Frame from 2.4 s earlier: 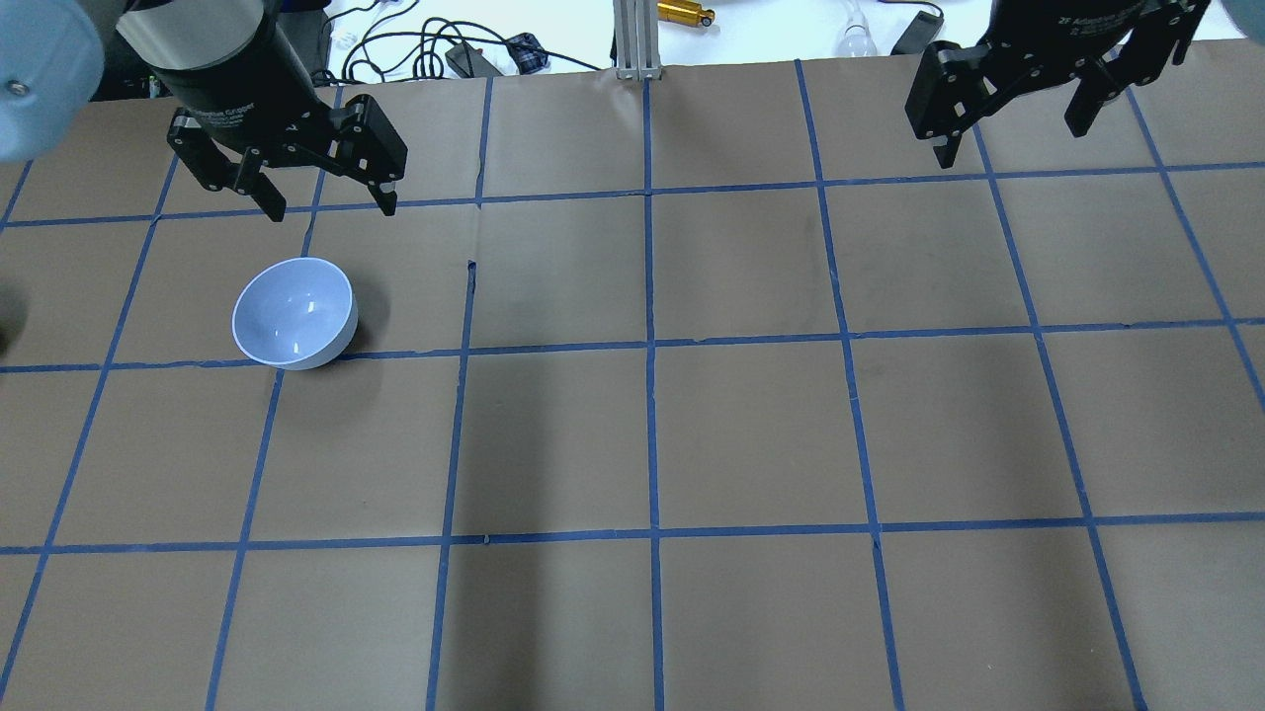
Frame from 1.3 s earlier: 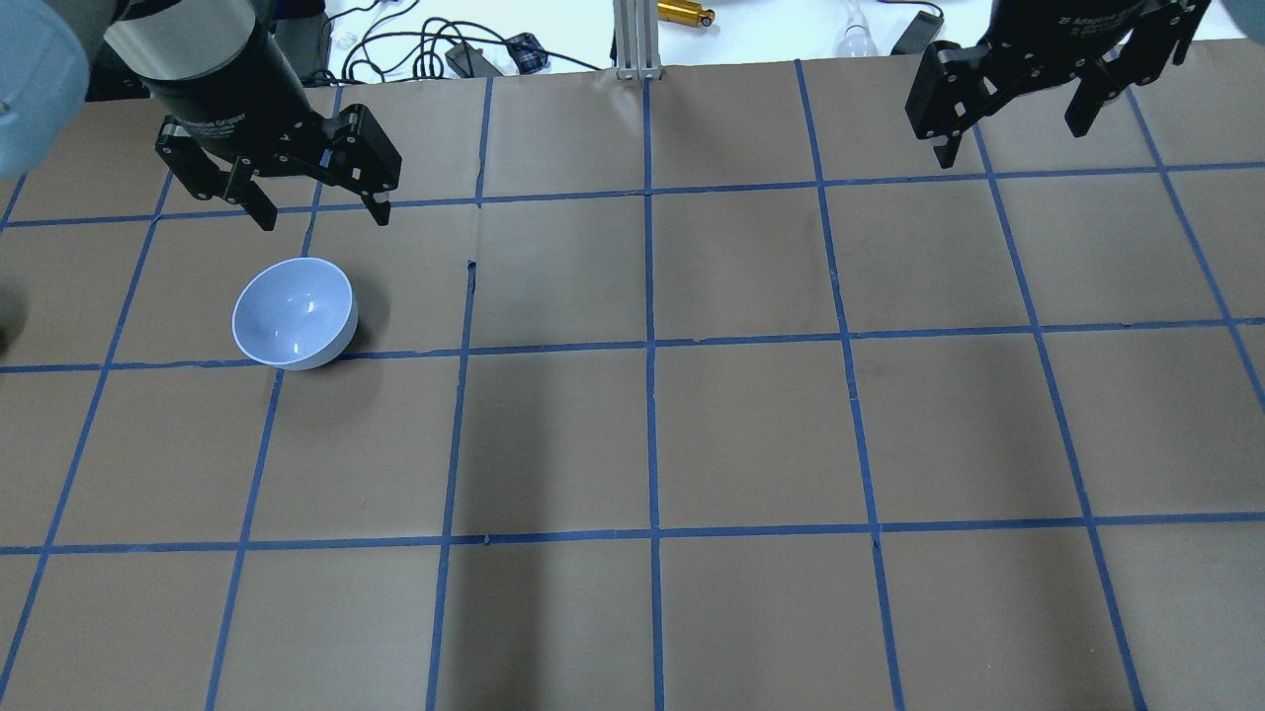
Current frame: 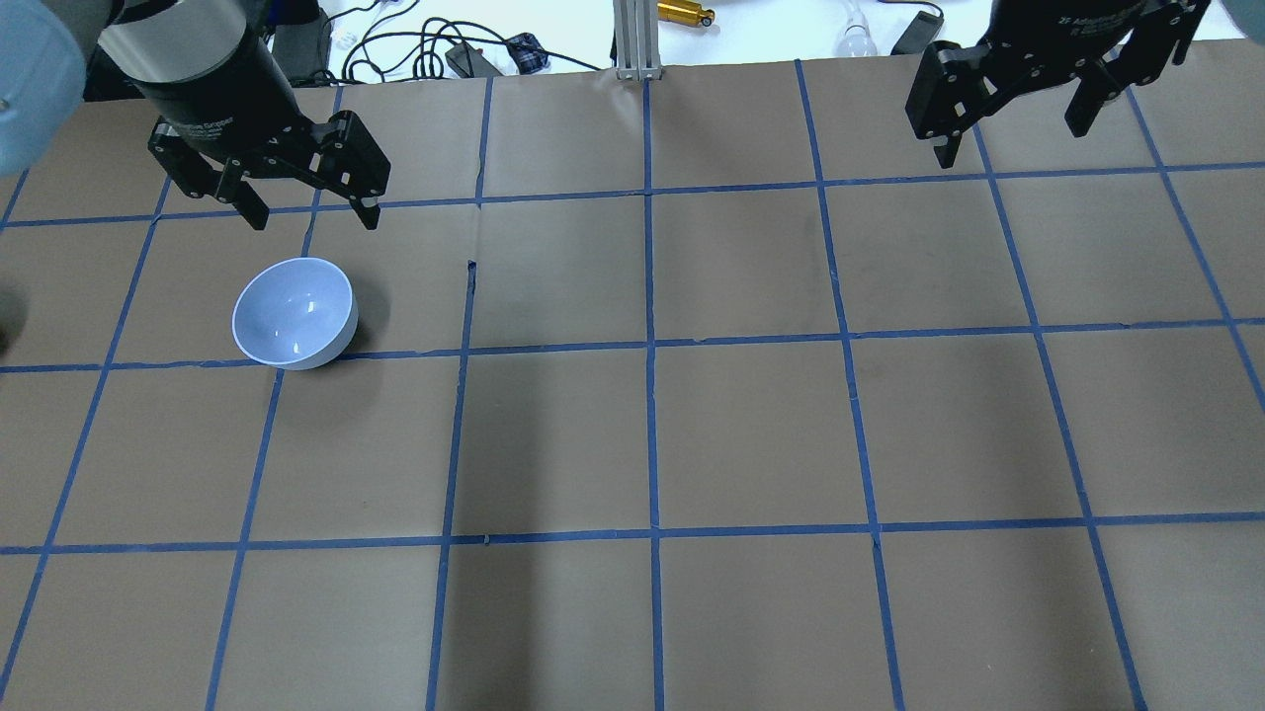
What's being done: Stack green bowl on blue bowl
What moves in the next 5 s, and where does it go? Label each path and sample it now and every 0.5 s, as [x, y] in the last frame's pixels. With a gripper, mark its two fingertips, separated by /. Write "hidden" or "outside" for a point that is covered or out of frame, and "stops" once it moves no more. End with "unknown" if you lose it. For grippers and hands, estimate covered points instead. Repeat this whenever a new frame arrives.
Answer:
robot's left gripper: [269, 223]/[370, 221] [186, 206]/[280, 221] [72, 213]/[152, 244] outside outside outside outside outside outside outside outside

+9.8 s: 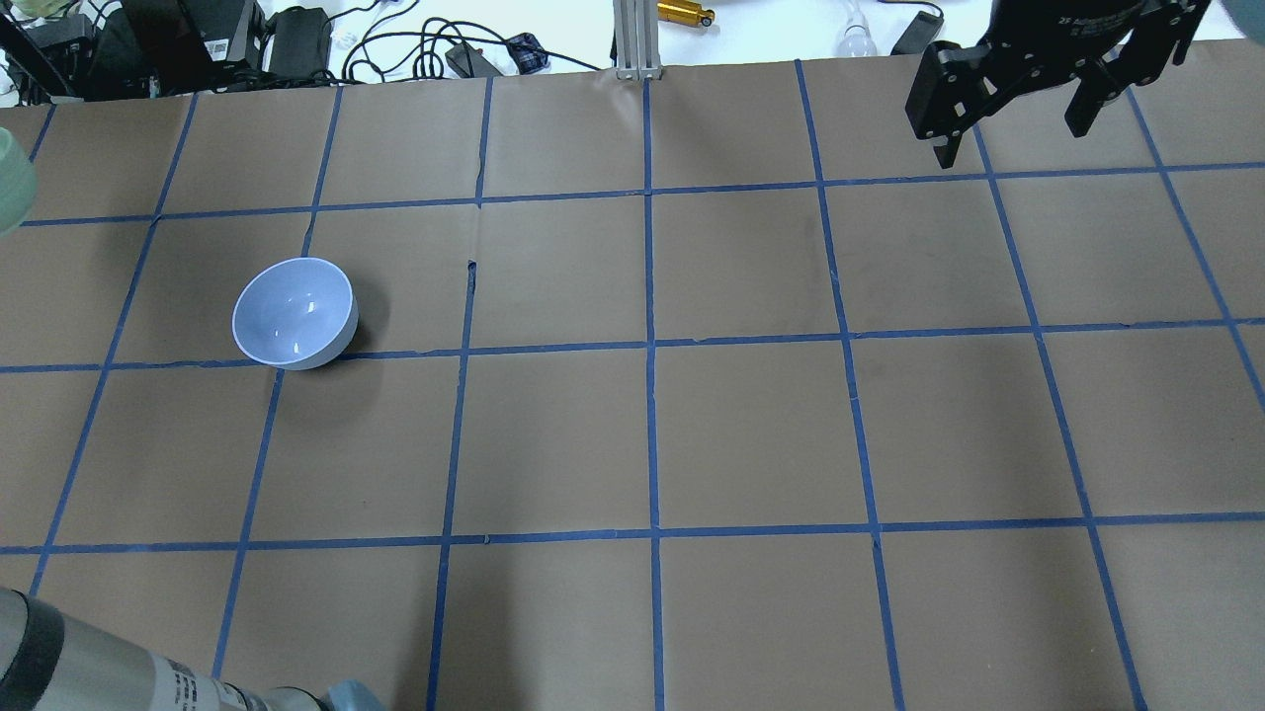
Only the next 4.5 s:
green bowl: [2, 184] [86, 179] [175, 214] [221, 273] [250, 296] [269, 303] [285, 310] stops
robot's left gripper: outside [124, 225]/[126, 229] [221, 256]/[224, 259] [274, 319]/[277, 322] [301, 340]/[304, 343] [307, 341]/[312, 345] [295, 320]/[328, 345] [262, 268]/[332, 291] [265, 253]/[358, 260] [288, 265]/[391, 265]

